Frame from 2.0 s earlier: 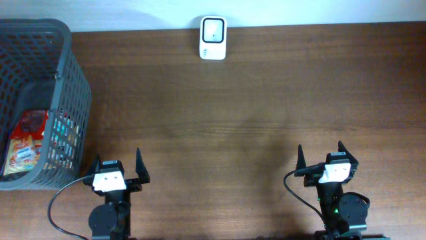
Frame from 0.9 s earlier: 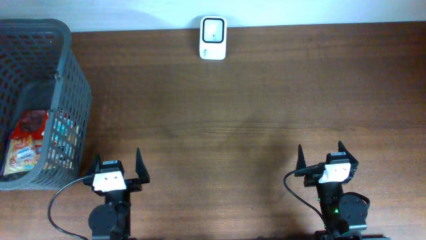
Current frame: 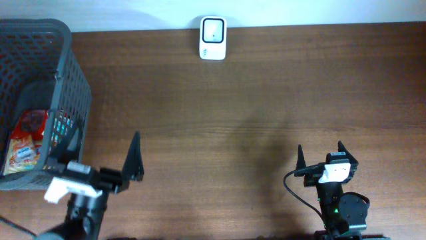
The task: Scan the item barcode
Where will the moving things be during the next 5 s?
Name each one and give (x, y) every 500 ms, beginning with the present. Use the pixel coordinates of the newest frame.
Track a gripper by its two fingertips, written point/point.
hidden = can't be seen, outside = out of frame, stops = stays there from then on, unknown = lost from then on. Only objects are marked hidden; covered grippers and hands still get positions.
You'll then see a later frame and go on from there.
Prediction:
teal tissue pack: (63, 125) (63, 125) (63, 125) (63, 125) (63, 125) (1, 39) (149, 36) (243, 103) (237, 113) stops
robot's left gripper: (77, 120)/(131, 131) (29, 14)/(85, 11) outside (30, 127)/(51, 112) (56, 132)/(56, 132) outside (147, 38)/(147, 38) (238, 101)/(242, 103) (165, 38)/(198, 43) outside/(12, 57) (14, 142)/(38, 125)

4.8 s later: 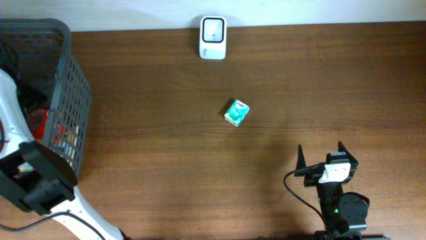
teal tissue pack: (237, 113) (237, 113) (237, 113) (237, 113) (237, 113) (237, 113) (237, 113) (237, 113) (237, 113) (248, 114) (251, 115)
orange tissue pack: hidden hidden (28, 136) hidden hidden hidden (28, 67) (155, 84) (208, 105) (228, 118) (232, 120)
red snack bag: (33, 127) (35, 123) (37, 118) (37, 115) stops
robot's left gripper: (4, 128)/(31, 106) (17, 157)/(39, 141) (28, 147)/(28, 147) (18, 148)/(44, 133) (16, 136)/(41, 129) (33, 137)/(33, 137) (5, 74)/(5, 74) (153, 70)/(153, 70) (217, 93)/(217, 93) (223, 105)/(245, 104) (42, 41)/(80, 20)

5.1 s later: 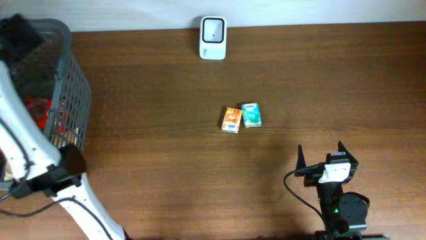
red snack bag: (36, 113) hidden hidden (106, 23) (191, 94) (211, 117) stops
yellow snack bag: (27, 157) (27, 157) (27, 157) (27, 157) (27, 157) (27, 157) (27, 157) (27, 157) (27, 157) (17, 119) (127, 79)
robot's left gripper: (1, 60)/(34, 33) (31, 121)/(51, 95) (52, 116)/(53, 114) (37, 30)/(39, 28) (213, 103)/(217, 103) (204, 115)/(233, 123) (80, 30)/(125, 23) outside (41, 166)/(55, 140) (32, 141)/(34, 138) (106, 38)/(110, 36)

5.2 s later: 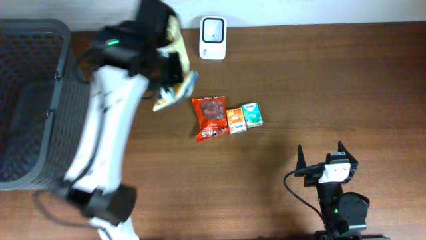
teal tissue pack: (252, 115) (254, 115) (254, 115) (254, 115) (254, 115) (254, 115) (254, 115) (255, 114) (261, 114) (273, 129) (273, 129)
yellow snack bag: (174, 67) (188, 111) (188, 114) (188, 113) (187, 113) (187, 113) (187, 113) (187, 113) (183, 113) stops
robot's left gripper: (162, 74)/(166, 73) (177, 117)/(196, 121) (130, 72)/(168, 68) (75, 74)/(113, 56) stops
robot's right gripper: (301, 146)/(337, 142) (301, 146)/(337, 142) (301, 146)/(337, 142) (301, 145)/(337, 141) (275, 156)/(306, 130) (255, 101)/(273, 106) (259, 109)/(276, 113) (252, 114)/(258, 115) (261, 109)/(261, 109) (276, 124)/(291, 129) (264, 138)/(279, 131)

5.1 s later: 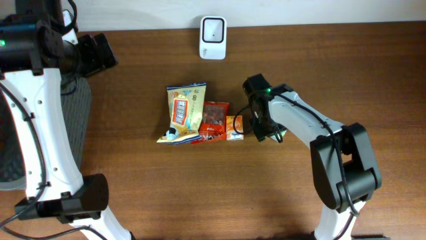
teal tissue pack: (274, 129) (266, 120) (255, 108) (252, 111) (237, 106) (216, 87) (212, 47) hidden hidden (423, 120) (423, 120)
robot's right gripper: (263, 135)/(278, 129) (251, 108)/(252, 108) (262, 109)/(264, 113) (254, 110)/(265, 116) (242, 106)/(242, 106) (210, 108)/(210, 108) (217, 21)/(217, 21) (215, 24)/(215, 24) (364, 58)/(364, 58) (415, 96)/outside (277, 90)/(297, 100)

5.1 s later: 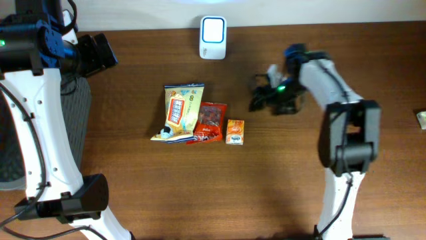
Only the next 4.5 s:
orange tissue pack: (235, 132) (235, 131) (234, 121) (229, 80) (218, 33) (272, 19) hidden hidden hidden (415, 91)
robot's right gripper: (254, 107)/(276, 112) (237, 135)/(238, 135) (247, 118)/(247, 118) (232, 100)/(233, 100) (217, 15)/(218, 15) (242, 12)/(242, 12) (392, 84)/(393, 84) (402, 80)/(419, 103) (273, 83)/(297, 93) (203, 147)/(223, 124)

